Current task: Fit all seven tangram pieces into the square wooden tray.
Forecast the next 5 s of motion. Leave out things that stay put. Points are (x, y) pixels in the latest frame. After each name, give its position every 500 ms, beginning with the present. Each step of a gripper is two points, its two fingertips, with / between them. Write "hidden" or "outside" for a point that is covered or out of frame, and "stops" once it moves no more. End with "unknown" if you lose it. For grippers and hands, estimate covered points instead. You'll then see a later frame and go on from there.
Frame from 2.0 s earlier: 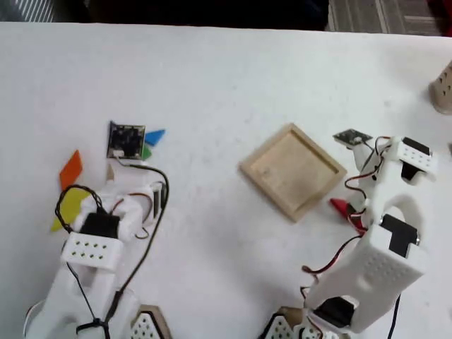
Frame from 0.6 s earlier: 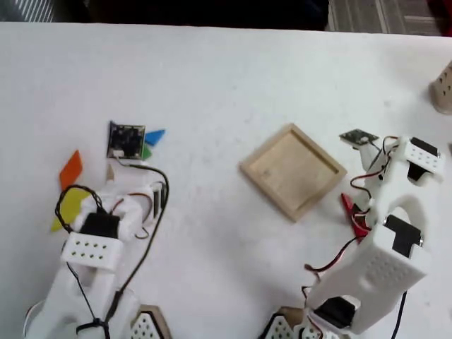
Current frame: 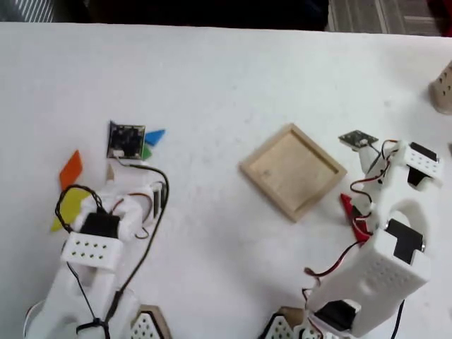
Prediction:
red triangle: (362, 216) (362, 216) (357, 225) (352, 234) (348, 243) (345, 248) (353, 248) (368, 247) (380, 246) stops
right gripper: (355, 213)/(373, 201) (356, 217)/(374, 204) (355, 216)/(373, 203) (355, 214)/(373, 202) (354, 219)/(372, 204) (347, 228)/(366, 220) (350, 233)/(371, 232) (364, 235)/(384, 236) (375, 236)/(394, 239) (373, 236)/(393, 239) (371, 235)/(392, 240)

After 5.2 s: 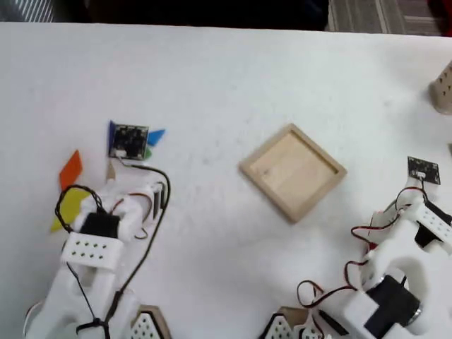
red triangle: (383, 247) (381, 244) (377, 244) (372, 245) (373, 242) (373, 239) (374, 238) (374, 237) (371, 215) (330, 186) (302, 169)
right gripper: (370, 234)/(392, 240) (369, 230)/(390, 236) (365, 230)/(385, 234) (360, 233)/(381, 237) (358, 234)/(380, 236) (357, 234)/(379, 235) (356, 235)/(377, 235) (355, 235)/(376, 235) (353, 214)/(373, 212) (315, 188)/(332, 181) (291, 174)/(306, 163)

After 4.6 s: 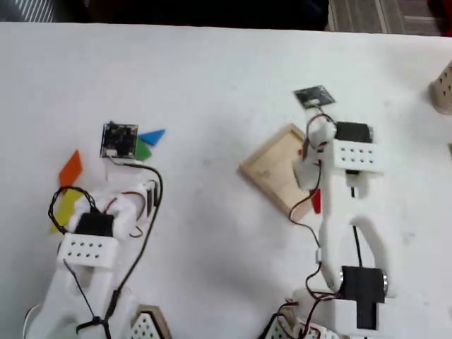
red triangle: (320, 180) (297, 167) (288, 171) (284, 174) (291, 171) (297, 167) (297, 166) (288, 168) (253, 183) (219, 198) (205, 203)
square wooden tray: (293, 172) (293, 172) (293, 172) (293, 172) (299, 168) (305, 163) (306, 162) (297, 165) (265, 181) (234, 196) (222, 202)
left gripper: (126, 192)/(142, 192) (126, 192)/(142, 192) (126, 192)/(142, 192) (126, 192)/(142, 192) (126, 192)/(142, 192) (126, 192)/(142, 192) (126, 192)/(142, 192) (126, 192)/(142, 192) (126, 192)/(142, 192) (126, 192)/(142, 192) (149, 193)/(184, 195)
right gripper: (305, 183)/(322, 175) (287, 172)/(302, 160) (279, 175)/(293, 162) (289, 151)/(303, 139) (304, 144)/(317, 133) (316, 146)/(329, 135) (326, 146)/(338, 134) (321, 151)/(333, 141) (290, 171)/(304, 163) (259, 192)/(276, 185) (264, 197)/(281, 193)

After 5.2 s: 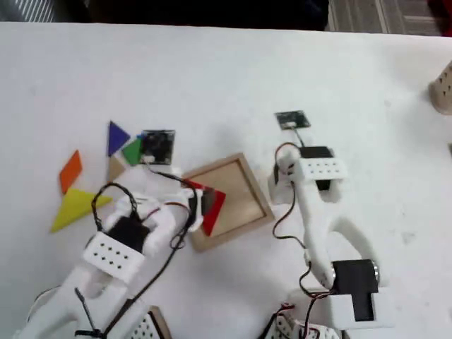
red triangle: (205, 203) (205, 203) (202, 208) (199, 212) stops
yellow triangle: (77, 206) (77, 206) (77, 206) (77, 206) (77, 206) (77, 206) (77, 206) (77, 206) (79, 205) (83, 203) (87, 200)
left gripper: (164, 194)/(213, 197) (194, 188)/(230, 184) (199, 192)/(223, 194) (192, 188)/(211, 191) (153, 191)/(174, 192) (93, 198)/(119, 197) (56, 198)/(87, 197) (59, 181)/(89, 196) (64, 183)/(93, 211) (67, 184)/(95, 211) (71, 185)/(96, 212)
right gripper: (275, 196)/(292, 193) (282, 192)/(299, 190) (282, 192)/(299, 190) (282, 192)/(299, 190) (276, 195)/(294, 192) (267, 201)/(284, 196) (262, 204)/(278, 199) stops

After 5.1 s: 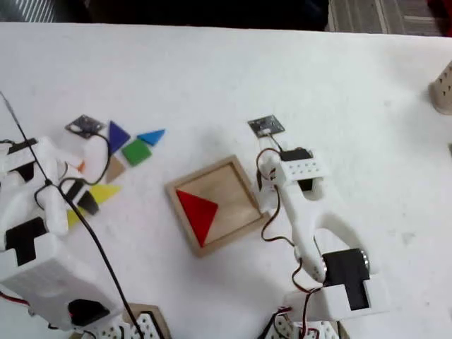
yellow triangle: (88, 200) (102, 178) (113, 174) (124, 173) (128, 168) (136, 157) (140, 157) (143, 165) (143, 165) (143, 165) (121, 175)
green square: (136, 153) (138, 151) (139, 151) (140, 149) (143, 145) (150, 134) (153, 130) stops
light blue triangle: (152, 137) (153, 136) (154, 135) (156, 134) (159, 130) (165, 120) (167, 117) stops
small tan triangle: (114, 169) (120, 156) (119, 153) (121, 148) (121, 148) hidden hidden (131, 129) stops
left gripper: (71, 185)/(96, 212) (74, 175)/(89, 202) (84, 166)/(97, 195) (99, 160)/(120, 190) (107, 159)/(129, 185) (108, 159)/(123, 178) (99, 167)/(112, 179) (85, 183)/(100, 186) (44, 189)/(56, 191) stops
right gripper: (261, 205)/(278, 199) (261, 205)/(278, 199) (261, 205)/(278, 199) (261, 206)/(278, 199) (261, 206)/(278, 199) (261, 206)/(278, 199) (253, 197)/(270, 190) (239, 184)/(255, 175) (181, 186)/(189, 172) (149, 184)/(150, 166) (148, 184)/(149, 165)

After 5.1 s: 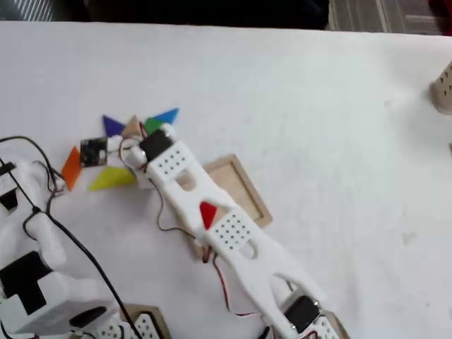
yellow triangle: (117, 177) (114, 174) (111, 175) (108, 175) (107, 177) (112, 178) (113, 178) (114, 180) (123, 185) (135, 186) (135, 186)
left gripper: (44, 191)/(58, 192) (45, 191)/(59, 192) (45, 191)/(58, 192) (43, 191)/(56, 193) (32, 196)/(44, 198) (21, 199)/(33, 202) (17, 201)/(30, 203) stops
right gripper: (148, 184)/(149, 165) (140, 181)/(147, 163) (131, 188)/(134, 169) (123, 194)/(123, 175) (121, 197)/(121, 178) (128, 189)/(133, 171) (128, 183)/(139, 168) (119, 190)/(130, 174) (127, 190)/(138, 174) (143, 186)/(155, 171) (146, 184)/(158, 169)

